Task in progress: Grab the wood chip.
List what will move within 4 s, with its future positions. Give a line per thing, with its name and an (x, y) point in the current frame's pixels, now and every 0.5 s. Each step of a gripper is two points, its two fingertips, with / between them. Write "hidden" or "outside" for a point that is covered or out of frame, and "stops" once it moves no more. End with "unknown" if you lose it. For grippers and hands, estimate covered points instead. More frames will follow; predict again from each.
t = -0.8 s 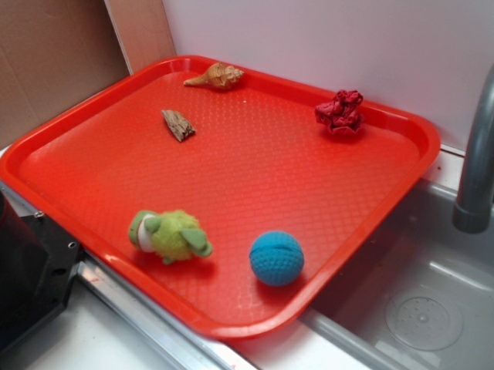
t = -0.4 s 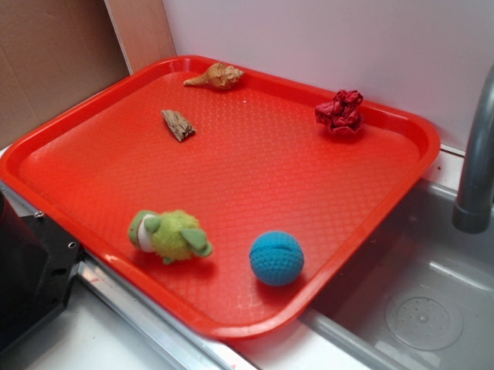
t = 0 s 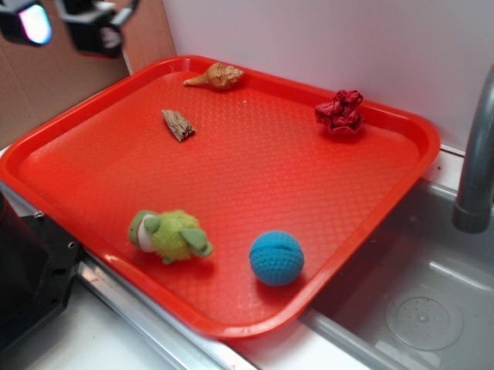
brown wood chip: (178, 125) (180, 123) (189, 116) (196, 110) (196, 110) (196, 110) (195, 111) (183, 108) (165, 102)
robot's right gripper: (48, 44)/(106, 51) (111, 102)/(166, 102) (126, 118)/(176, 113) (142, 122)/(193, 112) (121, 85)/(176, 73) (145, 90)/(197, 81) (164, 111)/(214, 102) (169, 117)/(207, 109) (160, 116)/(188, 111)

